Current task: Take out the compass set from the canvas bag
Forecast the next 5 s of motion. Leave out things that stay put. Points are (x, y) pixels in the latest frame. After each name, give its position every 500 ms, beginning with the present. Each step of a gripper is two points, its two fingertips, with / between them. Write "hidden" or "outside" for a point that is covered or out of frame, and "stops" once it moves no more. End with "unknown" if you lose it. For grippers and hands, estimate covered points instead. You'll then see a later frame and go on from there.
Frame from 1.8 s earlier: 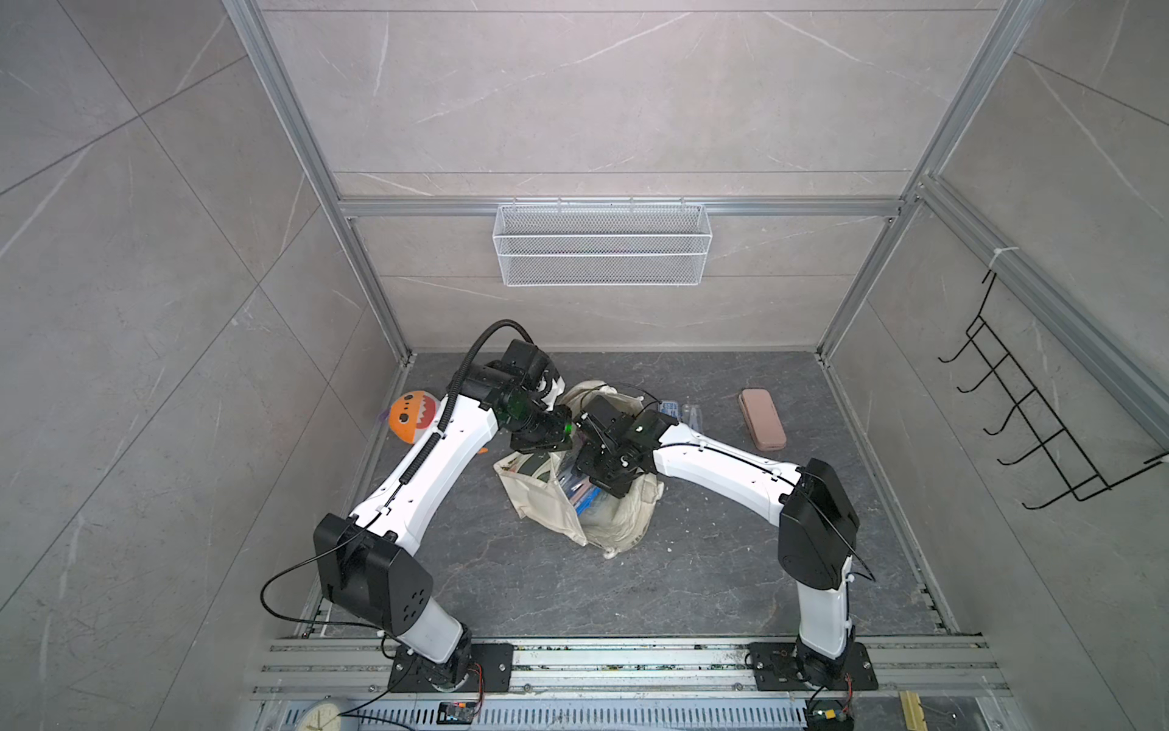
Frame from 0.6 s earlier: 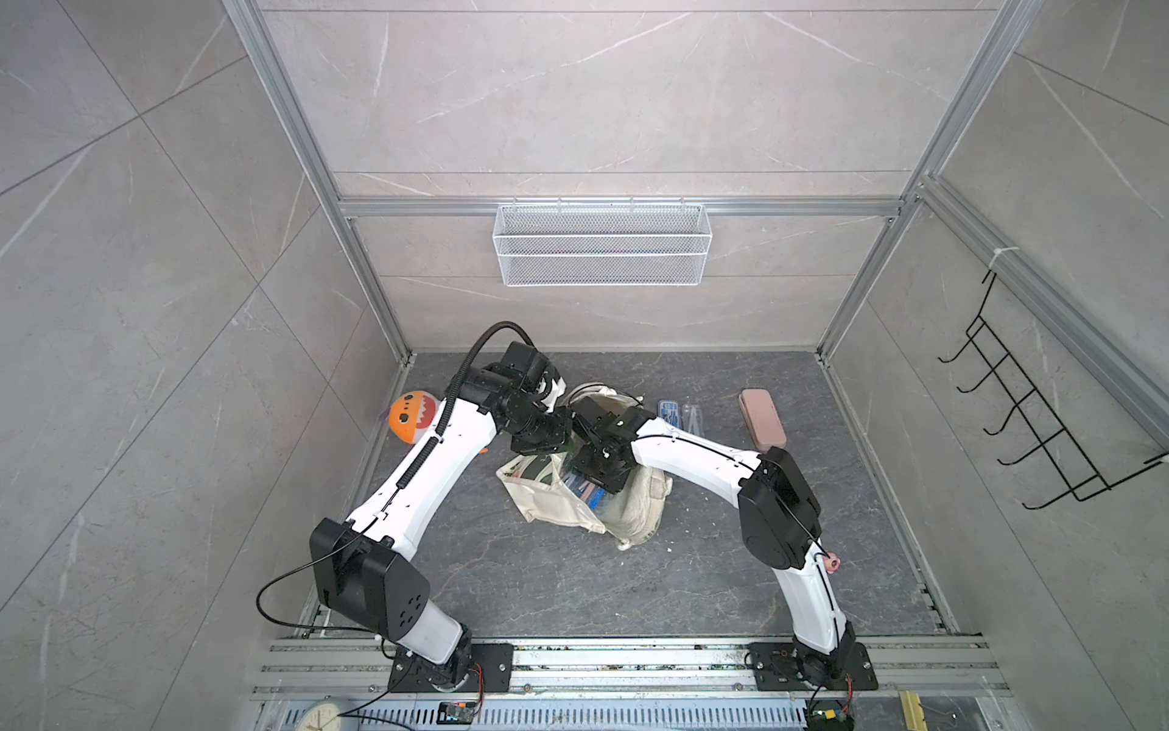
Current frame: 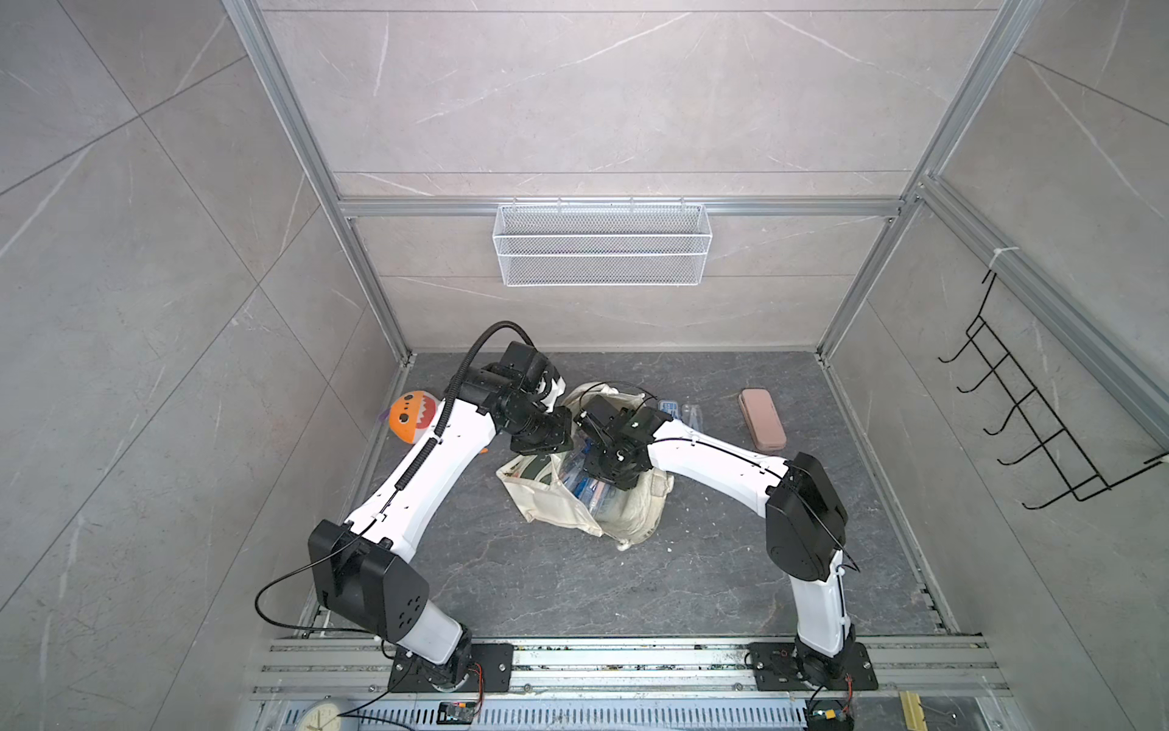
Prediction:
clear case with pink compass: (590, 477) (606, 479) (642, 450) (691, 443) (714, 442) (714, 436) stops
blue compass case: (599, 482) (597, 477) (599, 476) (599, 475) (599, 475) (599, 475) (599, 475) (599, 475) (599, 475) hidden (583, 508)
robot's right gripper: (592, 471)/(612, 478) (602, 459)/(623, 465) (621, 432)/(644, 436) (695, 415)/(718, 417) (717, 439)/(737, 440) (712, 429)/(731, 429) (706, 412)/(730, 413) (693, 399)/(717, 405) (633, 447)/(656, 451) (572, 517)/(594, 513) (558, 533)/(581, 531)

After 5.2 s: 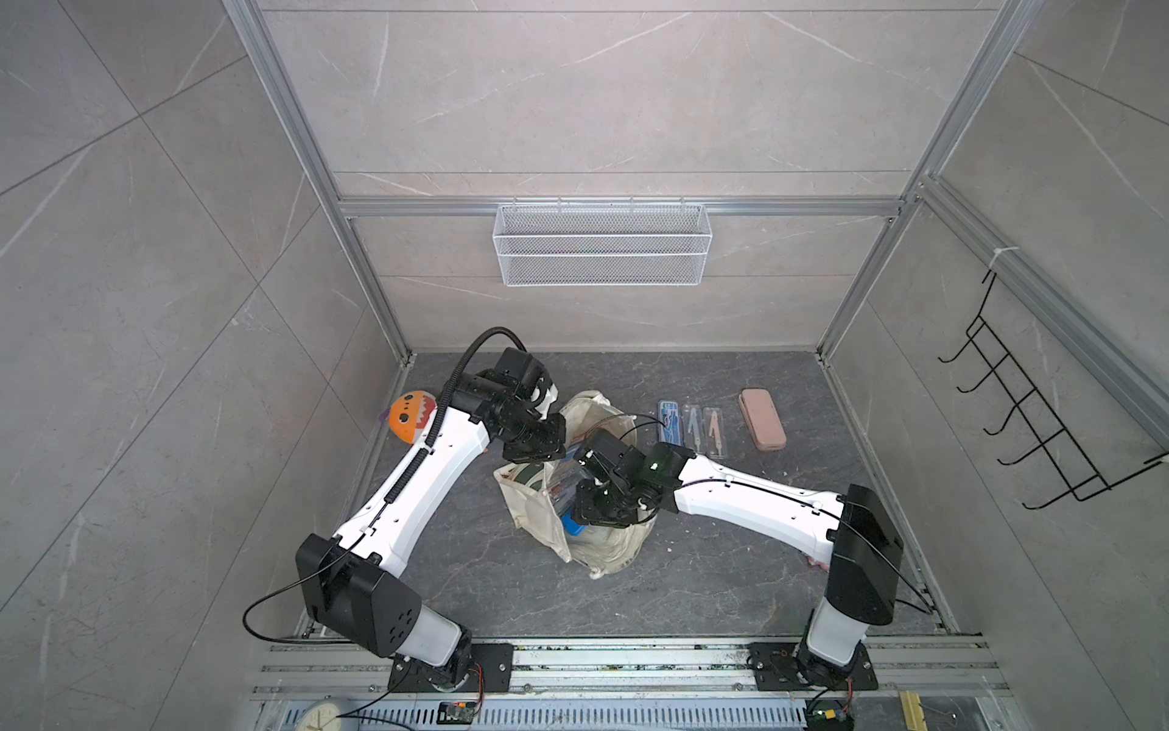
blue compass case: (583, 508) (594, 506) (601, 499) (584, 490) (581, 488) (590, 490) (598, 491) (607, 481) (655, 453) (722, 477) (745, 497)
greenish clear compass case: hidden (610, 514) (612, 506) hidden hidden hidden hidden hidden (605, 490) stops
robot's right gripper: (572, 516)/(595, 519) (595, 491)/(620, 500) (596, 491)/(622, 501) (579, 484)/(595, 491) (573, 479)/(591, 487) (579, 485)/(598, 493) (591, 492)/(599, 495) (599, 475)/(606, 476) (651, 445)/(659, 446) (715, 471)/(723, 471) (742, 492)/(750, 491)

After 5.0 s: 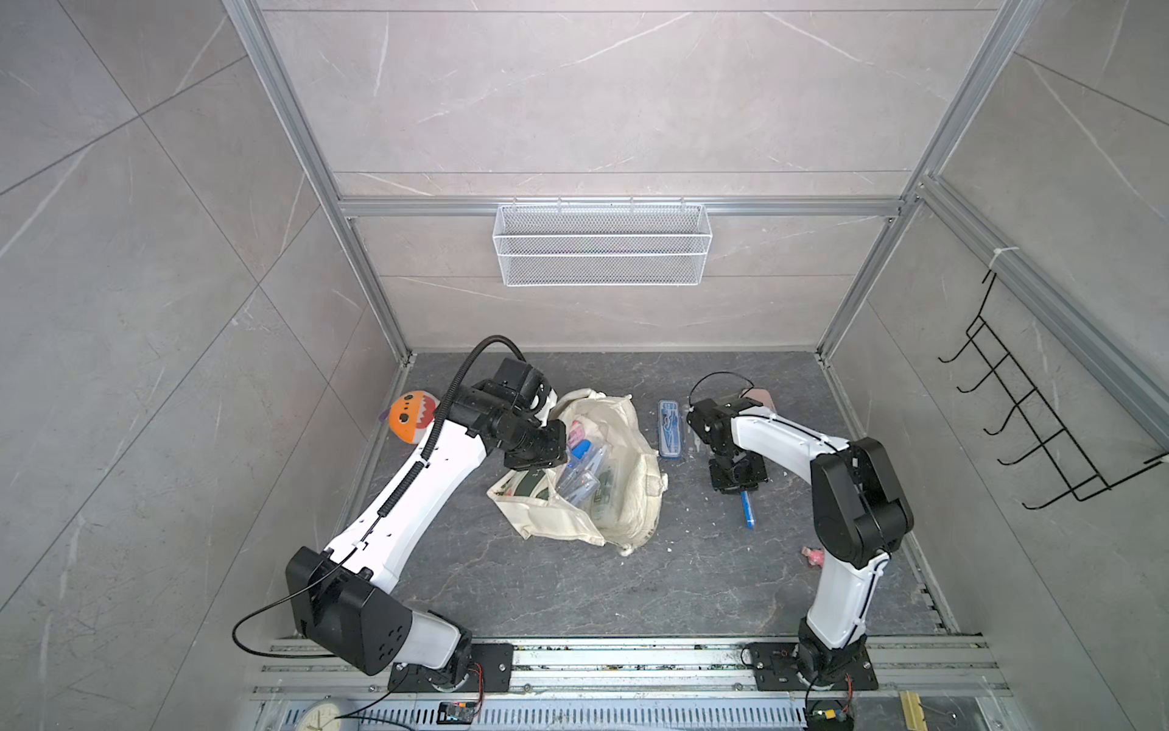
greenish clear compass case: (605, 490) (605, 490) (605, 490) (605, 490) (605, 490) (605, 490) hidden hidden hidden (617, 464) (651, 447)
robot's right gripper: (742, 492)/(750, 491) (729, 496)/(748, 494) (704, 456)/(725, 461) (620, 466)/(638, 468) (590, 493)/(612, 497) (593, 491)/(618, 499) (594, 493)/(617, 502) (589, 487)/(598, 491) (586, 468)/(594, 471) (599, 460)/(607, 462) (628, 463)/(636, 464)

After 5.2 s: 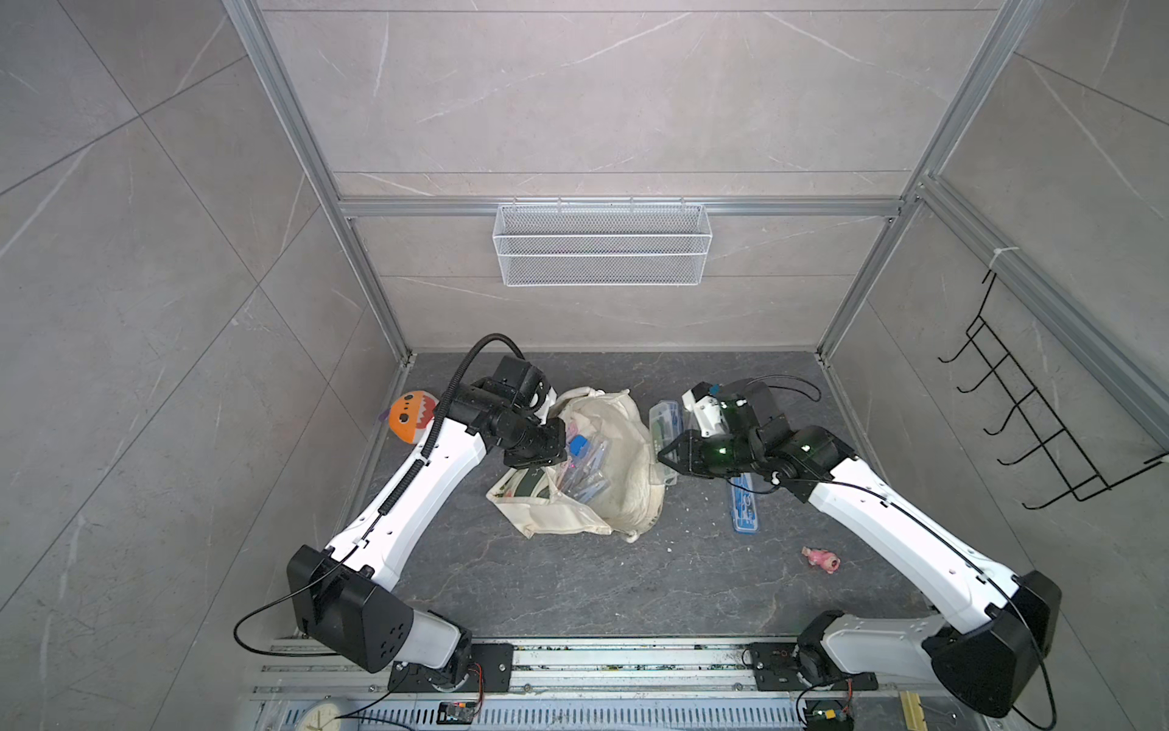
cream canvas bag: (583, 468) (583, 468) (583, 468) (583, 467) (583, 465) (582, 464) (580, 466) (575, 472) (574, 476) (574, 483) (576, 490)
greenish clear compass case: (665, 440) (697, 471) (725, 497) (716, 492) stops
clear case with dark compass: (588, 479) (588, 479) (588, 479) (588, 479) (589, 477) (590, 475) (590, 475) hidden hidden (577, 504) (578, 506)
transparent compass case: (588, 466) (588, 466) (588, 466) (588, 466) (588, 465) (588, 464) (588, 464) hidden hidden (577, 488) (577, 490)
robot's right gripper: (658, 458)/(665, 459) (706, 494)/(714, 497) (721, 507)/(729, 509) (717, 509)/(731, 510) (705, 507)/(730, 509) (681, 472)/(701, 477) (589, 502)/(606, 500) (555, 544)/(571, 538) (545, 548)/(561, 543) (562, 524)/(584, 522) (579, 495)/(602, 504)

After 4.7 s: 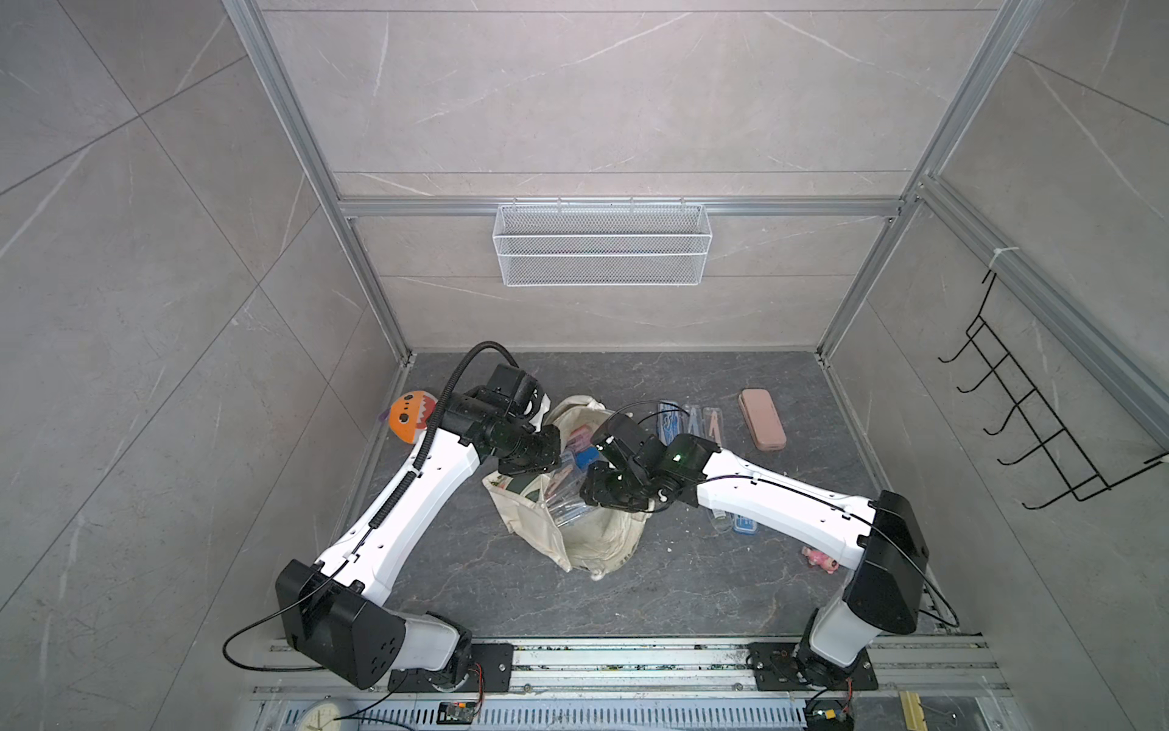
clear case with dark compass: (577, 504) (579, 506) (584, 506) (582, 505) (581, 501) (587, 494) (626, 467) (670, 472) (691, 508) stops
robot's right gripper: (581, 495)/(604, 499) (575, 494)/(601, 508) (583, 496)/(604, 517) (580, 493)/(600, 515) (580, 492)/(597, 506) (575, 479)/(597, 484) (600, 454)/(623, 457) (666, 451)/(689, 451) (672, 501)/(693, 500) (679, 500)/(699, 501) (687, 498)/(708, 499)

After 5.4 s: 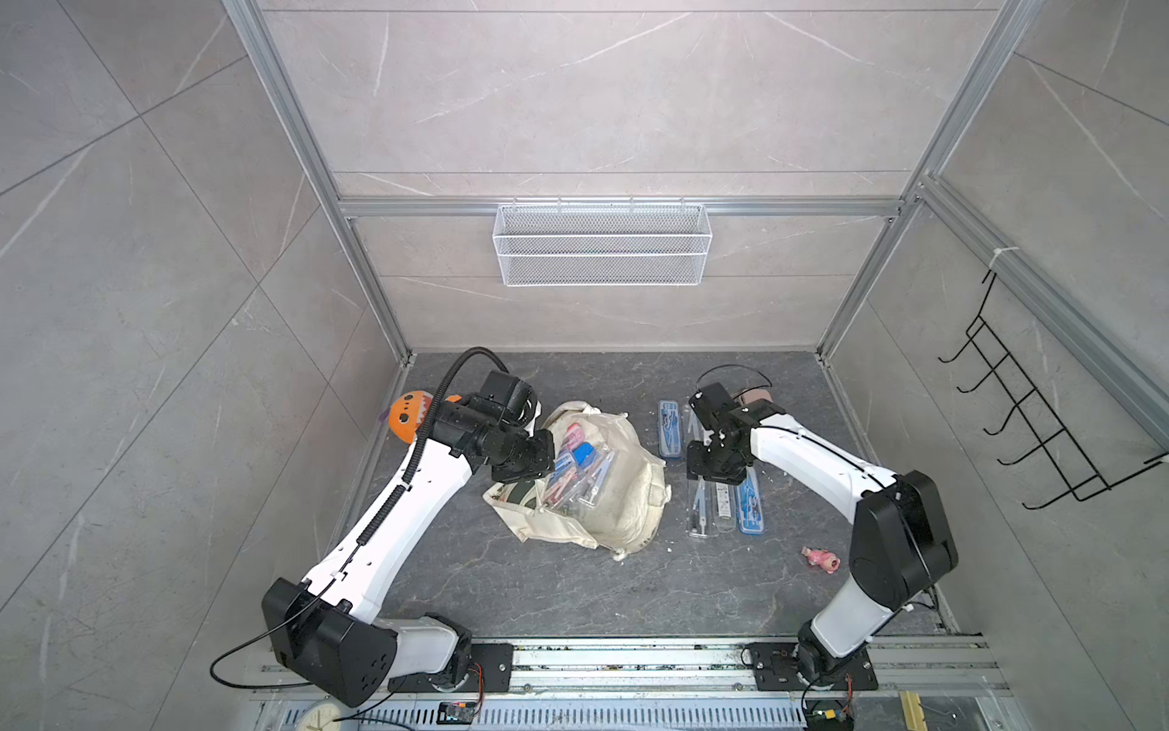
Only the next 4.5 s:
transparent compass case: (592, 479) (591, 479) (591, 481) (588, 484) (585, 486) (582, 484) (587, 480) (601, 476) (623, 468) (667, 485)
robot's right gripper: (689, 476)/(715, 479) (660, 457)/(682, 461) (593, 494)/(613, 491) (579, 503)/(604, 508) (584, 487)/(609, 501) (579, 484)/(598, 494) (568, 479)/(587, 485) (586, 483)/(606, 489) (606, 474)/(628, 479) (666, 485)/(688, 492)

